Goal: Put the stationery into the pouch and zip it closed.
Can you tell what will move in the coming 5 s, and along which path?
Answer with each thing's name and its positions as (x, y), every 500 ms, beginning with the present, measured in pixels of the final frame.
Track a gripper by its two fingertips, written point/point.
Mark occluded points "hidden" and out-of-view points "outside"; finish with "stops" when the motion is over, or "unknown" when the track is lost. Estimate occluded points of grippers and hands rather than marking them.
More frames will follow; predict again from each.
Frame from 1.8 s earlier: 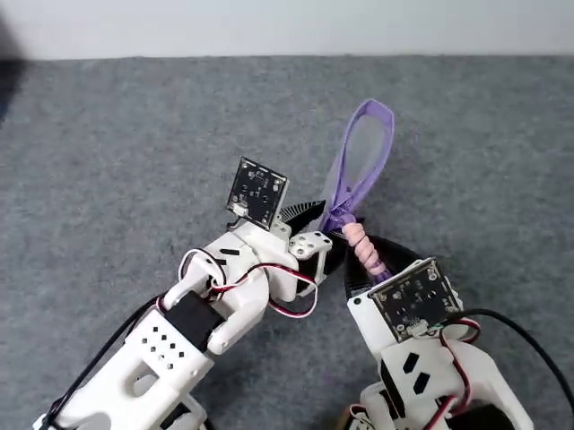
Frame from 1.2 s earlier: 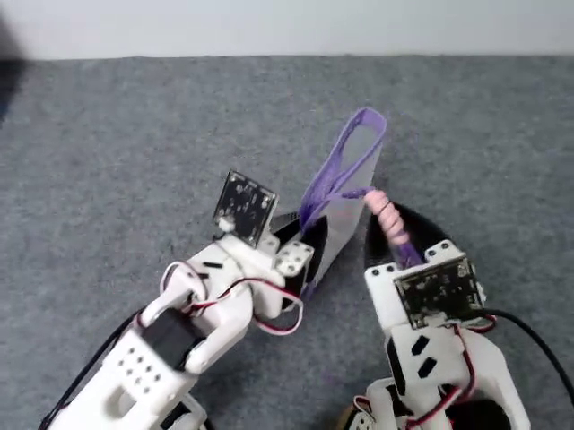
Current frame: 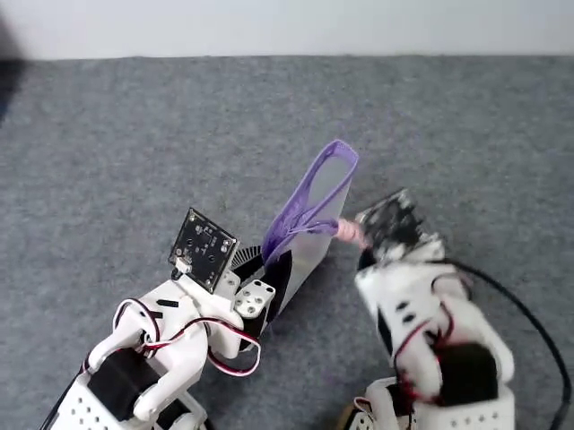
translucent pouch with purple zipper: (308, 228) (307, 228) (306, 228) (305, 228) (304, 228) (303, 228) (307, 225) (323, 215) (324, 175) (316, 150) (277, 183)
left gripper: (283, 245)/(291, 250) (283, 246)/(291, 251) (282, 247)/(290, 252) (281, 247)/(289, 252) (281, 247)/(289, 252) (280, 246)/(288, 251) (284, 245)/(291, 248) (284, 245)/(292, 248) (260, 230)/(295, 244) (235, 214)/(292, 236) (210, 200)/(273, 218)
right gripper: (363, 240)/(374, 233) (340, 244)/(356, 230) (317, 247)/(338, 228) (308, 244)/(326, 229) (300, 240)/(314, 230) (299, 232)/(310, 224) (346, 173)/(361, 165) (396, 140)/(409, 134) (378, 140)/(392, 134) (358, 151)/(372, 143) (337, 195)/(351, 184)

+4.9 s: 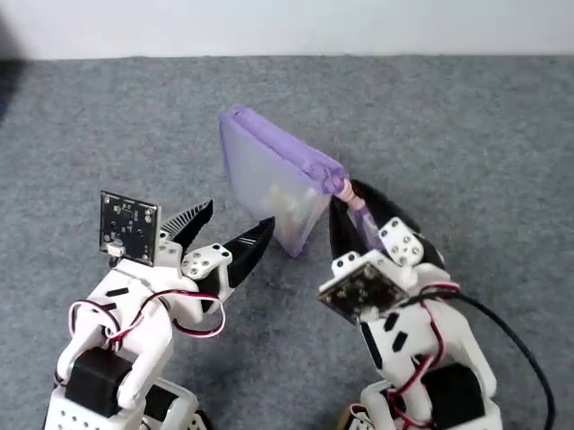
translucent pouch with purple zipper: (279, 176) (267, 211) (285, 268) (276, 267) (270, 264) (267, 257) (264, 251) (269, 252) (290, 278) (306, 321) (306, 339)
left gripper: (213, 200)/(274, 217) (200, 203)/(266, 224) (195, 227)/(260, 251) (214, 255)/(273, 288) (227, 271)/(276, 304) (231, 269)/(263, 290) (235, 266)/(250, 276) (229, 261)/(264, 278) (214, 252)/(269, 269) (158, 233)/(216, 235) (128, 232)/(177, 227)
right gripper: (335, 191)/(348, 180) (347, 211)/(362, 201) (353, 213)/(369, 202) (343, 215)/(359, 203) (350, 214)/(364, 203) (382, 208)/(393, 201) (413, 203)/(422, 200) (418, 209)/(425, 207) (427, 245)/(434, 243) (453, 277)/(460, 274) (455, 287)/(463, 285)

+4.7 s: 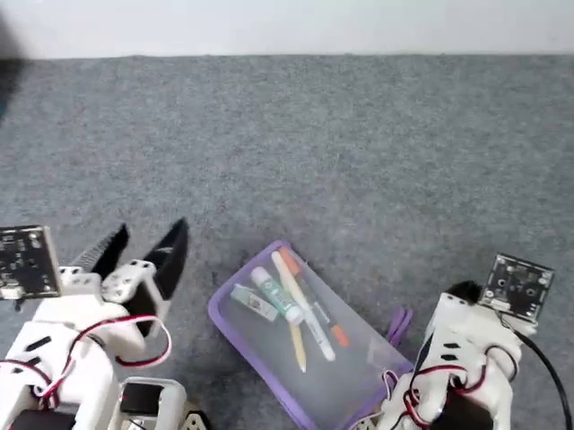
left gripper: (125, 223)/(185, 218) (130, 237)/(172, 233) (136, 251)/(158, 248) (141, 262)/(148, 261) (116, 268)/(123, 264) stops
right gripper: (464, 285)/(472, 282) (449, 289)/(456, 287) (434, 293)/(441, 292) (421, 305)/(428, 305) stops

